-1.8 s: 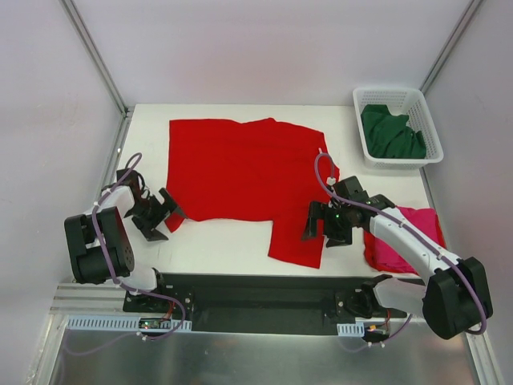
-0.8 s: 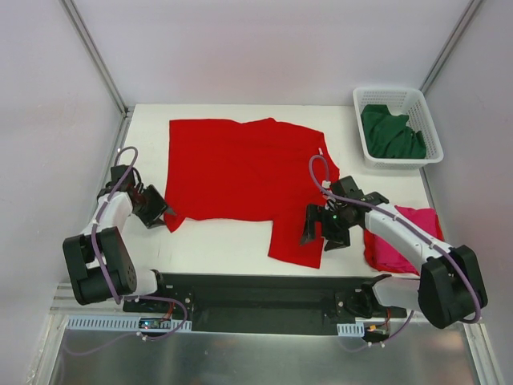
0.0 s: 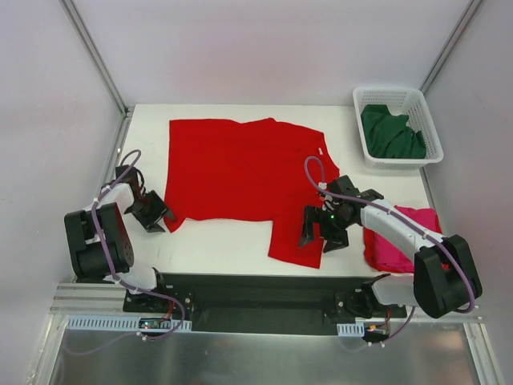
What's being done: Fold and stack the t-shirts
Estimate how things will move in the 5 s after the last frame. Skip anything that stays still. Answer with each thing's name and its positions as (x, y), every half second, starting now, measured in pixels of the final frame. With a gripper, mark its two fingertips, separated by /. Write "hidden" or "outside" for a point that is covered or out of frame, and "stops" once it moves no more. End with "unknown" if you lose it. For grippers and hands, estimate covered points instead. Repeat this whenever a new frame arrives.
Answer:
robot's left gripper: (164, 229)/(174, 220) (168, 221)/(172, 217) (167, 224)/(171, 221) (158, 221)/(163, 217) (164, 227)/(171, 221) (169, 224)/(170, 223) (160, 218)/(160, 218) (155, 225)/(161, 221) (151, 232)/(171, 218) (161, 229)/(179, 215) (162, 229)/(180, 215)
robot's right gripper: (299, 246)/(323, 250) (299, 247)/(323, 252) (299, 249)/(323, 254) (299, 250)/(323, 254) (300, 252)/(324, 256) (300, 253)/(324, 256) (301, 254)/(324, 257) (301, 256)/(325, 259) (300, 255)/(323, 258) (303, 261)/(324, 258) (312, 269)/(332, 265)

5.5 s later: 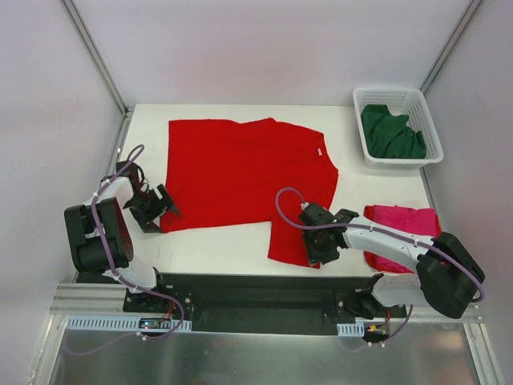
red t-shirt: (251, 182) (251, 182) (251, 183) (251, 192) (253, 209) (253, 213) (252, 216) (252, 218) (251, 222) (251, 232) (251, 234)
robot's left gripper: (163, 230)/(180, 216) (170, 223)/(171, 222) (168, 221)/(169, 220) (169, 228)/(170, 228) (176, 248)/(176, 248) (171, 261)/(172, 261) (153, 232)/(180, 213) (208, 200)/(231, 187) (216, 223)/(237, 210) (214, 236)/(235, 223) (214, 242)/(235, 228)
robot's right gripper: (311, 264)/(321, 262) (315, 266)/(315, 266) (311, 264)/(311, 264) (312, 276)/(312, 276) (314, 300)/(314, 300) (310, 316)/(310, 316) (297, 263)/(323, 252) (293, 209)/(318, 208) (286, 222)/(309, 221) (289, 263)/(313, 254) (304, 267)/(329, 255)

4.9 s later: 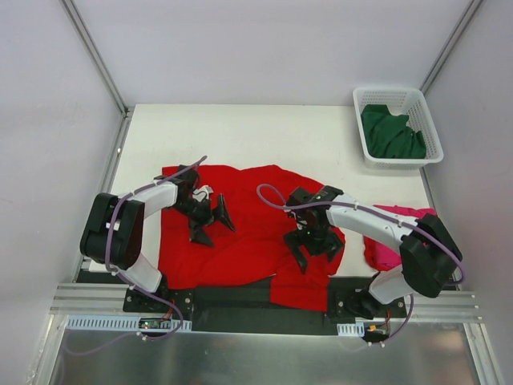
red t-shirt: (251, 234) (251, 234) (252, 236) (256, 242) (258, 246) (258, 246) (258, 246) (258, 245) (258, 244) (254, 247) (246, 253)
robot's left gripper: (215, 244)/(235, 230) (194, 203)/(220, 194) (179, 208)/(206, 207) (178, 230)/(206, 232) (185, 227)/(214, 227) (191, 214)/(220, 214) (188, 228)/(217, 226) (189, 230)/(218, 228) (190, 228)/(219, 227) (192, 229)/(220, 228) (190, 235)/(219, 233)
robot's right gripper: (304, 272)/(328, 261) (280, 232)/(303, 222) (286, 225)/(309, 216) (292, 256)/(314, 243) (291, 248)/(315, 235) (306, 206)/(321, 202) (309, 206)/(324, 203) (318, 207)/(320, 207) (321, 197)/(321, 197) (305, 222)/(305, 222) (293, 278)/(300, 271)

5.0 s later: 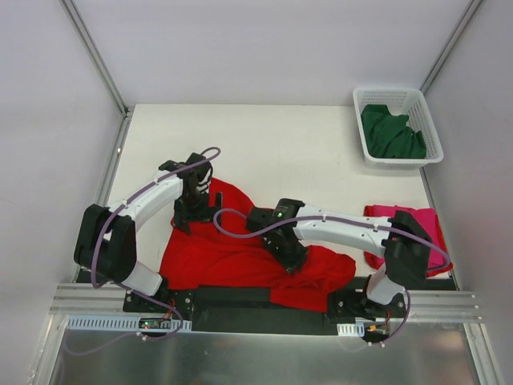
red t-shirt: (246, 253) (247, 253) (248, 251) (248, 251) (248, 249) (251, 243) (252, 239) (252, 239) (252, 239) (253, 239) (256, 236)
robot's right gripper: (294, 275)/(298, 271) (288, 244)/(308, 234) (283, 226)/(294, 223) (284, 216)/(298, 213) (294, 216)/(294, 216) (289, 151)/(289, 151) (292, 180)/(318, 174) (291, 237)/(311, 232) (287, 230)/(298, 225) (296, 221)/(301, 219) (306, 193)/(307, 193)

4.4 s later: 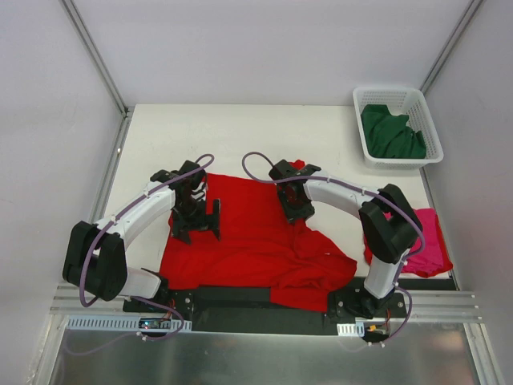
red t-shirt: (252, 239) (256, 236) (259, 234) (262, 231) (264, 231) (264, 231) (264, 231) (261, 229) (258, 227) stops
robot's left gripper: (191, 243)/(219, 240) (191, 243)/(219, 240) (191, 243)/(219, 240) (192, 243)/(220, 240) (192, 244)/(220, 240) (205, 212)/(232, 208) (212, 174)/(233, 164) (213, 171)/(233, 160) (187, 158)/(206, 145) (189, 161)/(208, 147) (209, 202)/(228, 189)
robot's right gripper: (294, 223)/(303, 220) (303, 200)/(304, 200) (326, 181)/(333, 177) (343, 169)/(355, 162) (345, 183)/(365, 173) (305, 189)/(327, 186) (288, 170)/(309, 170) (292, 184)/(313, 183) (299, 194)/(322, 193) (286, 156)/(306, 153) (282, 159)/(300, 156)

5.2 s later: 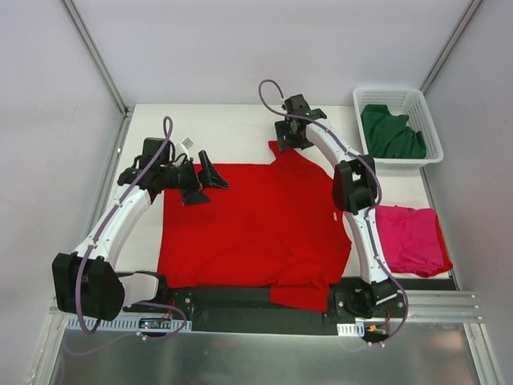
robot's right gripper: (284, 151)/(302, 148) (287, 151)/(302, 149) (292, 151)/(297, 150) (298, 138)/(302, 138) (295, 146)/(302, 145) (293, 153)/(298, 152) (294, 154)/(294, 154) (302, 145)/(302, 145) (316, 136)/(329, 135) (299, 142)/(322, 141) (269, 157)/(290, 156)

